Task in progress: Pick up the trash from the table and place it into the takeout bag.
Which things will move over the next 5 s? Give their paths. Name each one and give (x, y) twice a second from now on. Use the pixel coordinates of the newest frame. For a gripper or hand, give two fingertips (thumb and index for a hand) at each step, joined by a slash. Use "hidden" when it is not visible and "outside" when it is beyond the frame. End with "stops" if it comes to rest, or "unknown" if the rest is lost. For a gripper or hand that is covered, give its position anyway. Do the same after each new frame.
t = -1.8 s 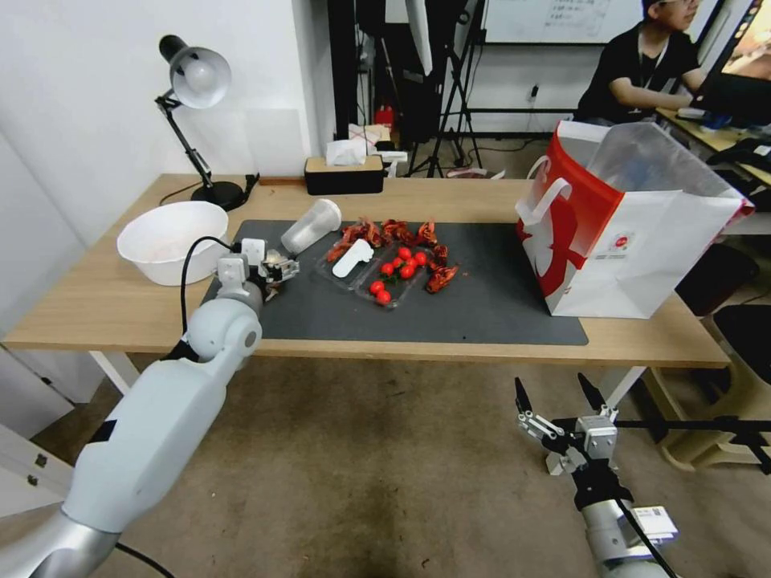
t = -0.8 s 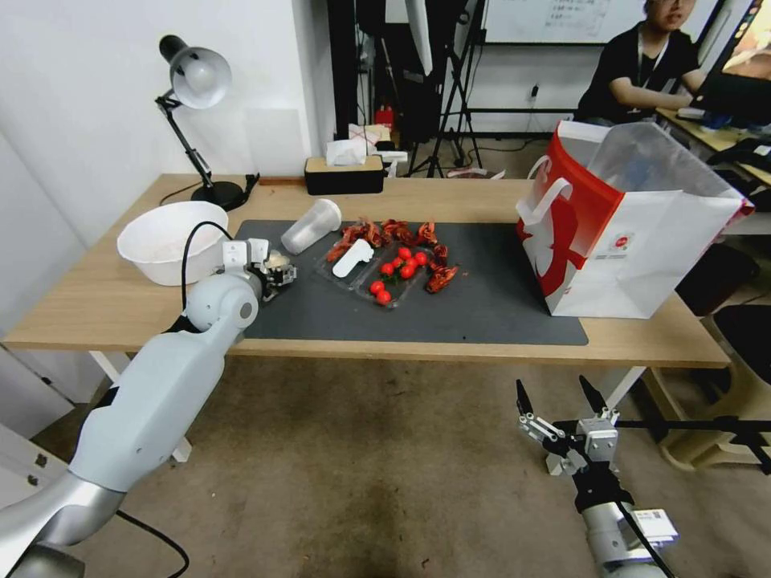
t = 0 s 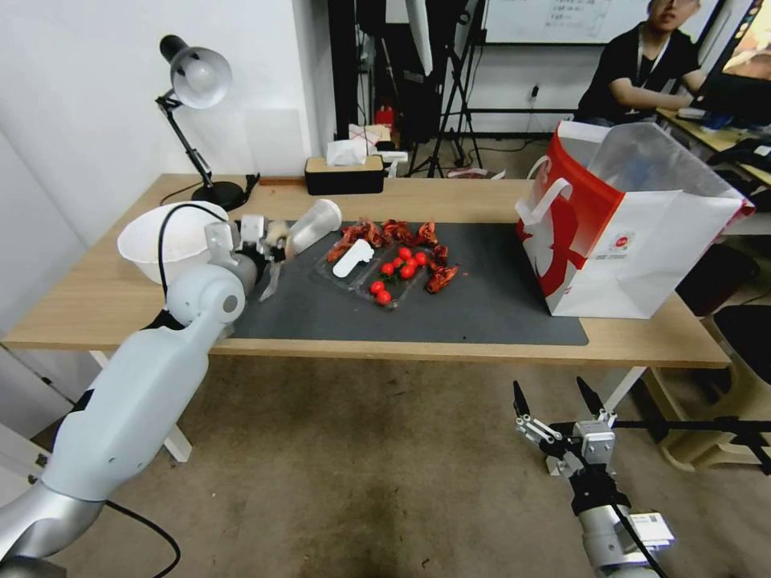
plastic-wrapped bread: (273, 242) (340, 189) (416, 160) (492, 140) (551, 133) (606, 129) (616, 122) (630, 130) (629, 153) (625, 163) hidden
robot's left gripper: (276, 247)/(280, 247) (351, 167)/(354, 168) (418, 156)/(420, 158) (509, 128)/(512, 130) (579, 99)/(582, 100) (620, 122)/(623, 124) (626, 113)/(629, 116) (633, 127)/(634, 132) (630, 137)/(634, 159) (624, 119)/(635, 175) (624, 108)/(643, 171)

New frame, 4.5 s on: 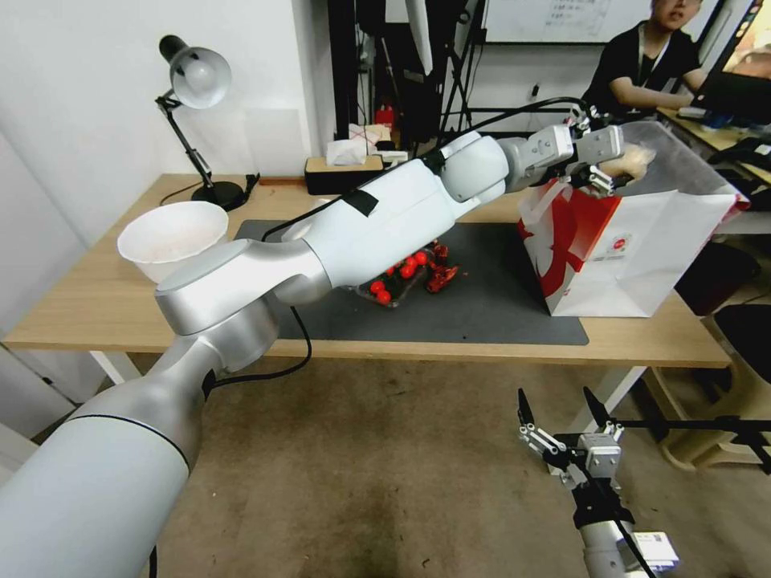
robot's left gripper: (624, 119)/(635, 175) (624, 108)/(643, 171) (583, 89)/(638, 120) (482, 126)/(538, 129) (362, 145)/(415, 149) (305, 183)/(357, 184) (254, 239)/(308, 235) (238, 294)/(294, 288) (228, 331)/(286, 323) (232, 336)/(288, 327) (238, 333)/(293, 328)
robot's right gripper: (586, 387)/(523, 389) (584, 387)/(521, 389) (582, 386)/(519, 388) (580, 389)/(518, 391) (580, 392)/(518, 395) (573, 391)/(512, 395) stops

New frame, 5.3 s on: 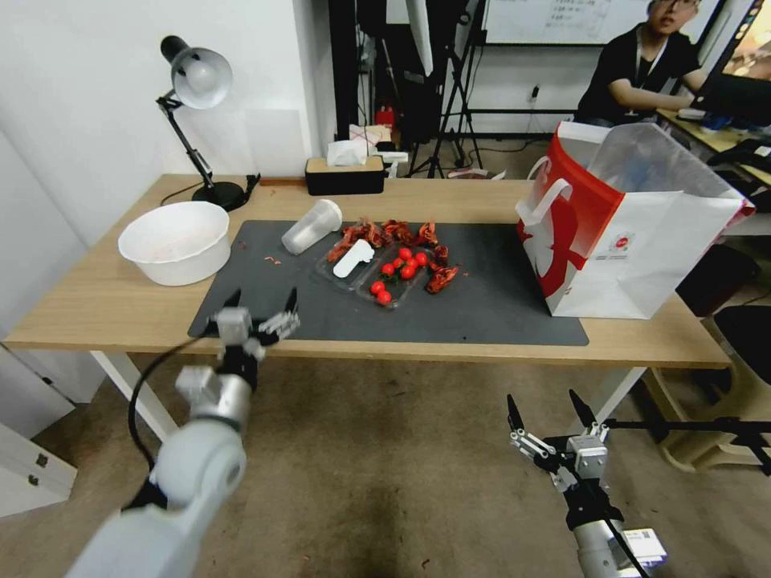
translucent plastic cup with white lid: (312, 226) (312, 226) (312, 226) (313, 227) (314, 227) (316, 228) (311, 223) (337, 180) (425, 152) (530, 128) (618, 116)
robot's left gripper: (243, 289)/(295, 288) (278, 231)/(323, 243) (301, 206)/(341, 221) (315, 199)/(352, 216) (302, 197)/(338, 216) (301, 217)/(336, 233) (294, 223)/(320, 234) (313, 203)/(323, 207) (350, 177)/(351, 178) (462, 135)/(463, 136) (614, 131)/(615, 132)
robot's right gripper: (571, 390)/(511, 395) (570, 390)/(510, 395) (571, 394)/(512, 398) (574, 395)/(515, 399) (579, 399)/(518, 402) (581, 400)/(521, 403) (581, 400)/(520, 403) (578, 399)/(518, 402) (578, 400)/(518, 403) (580, 402)/(518, 405) (579, 407)/(517, 409)

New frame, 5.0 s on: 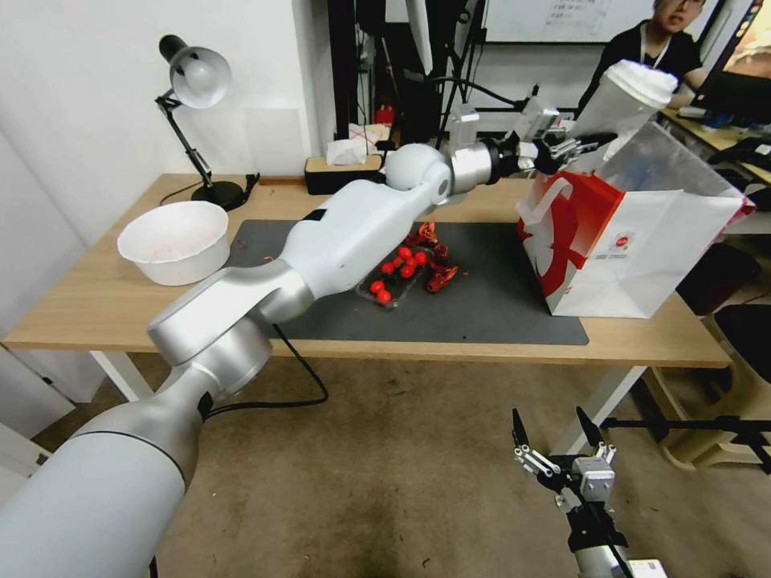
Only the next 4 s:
translucent plastic cup with white lid: (618, 116) (634, 114) (638, 148) hidden hidden hidden hidden hidden hidden
human hand on the right: outside outside outside outside outside outside (642, 119)/(648, 124) (639, 114)/(643, 120) (635, 102)/(632, 111)
robot's left gripper: (614, 131)/(615, 132) (631, 132)/(632, 132) (625, 156)/(630, 161) (622, 146)/(649, 176) (519, 108)/(567, 133) (340, 176)/(388, 188) (260, 227)/(314, 232) (231, 282)/(287, 283) (217, 341)/(272, 339)
robot's right gripper: (579, 407)/(517, 409) (578, 405)/(516, 407) (575, 412)/(513, 414) (575, 411)/(513, 413) (574, 411)/(513, 413) (570, 410)/(508, 413) (568, 411)/(506, 414) (573, 399)/(510, 406) (577, 388)/(513, 395)

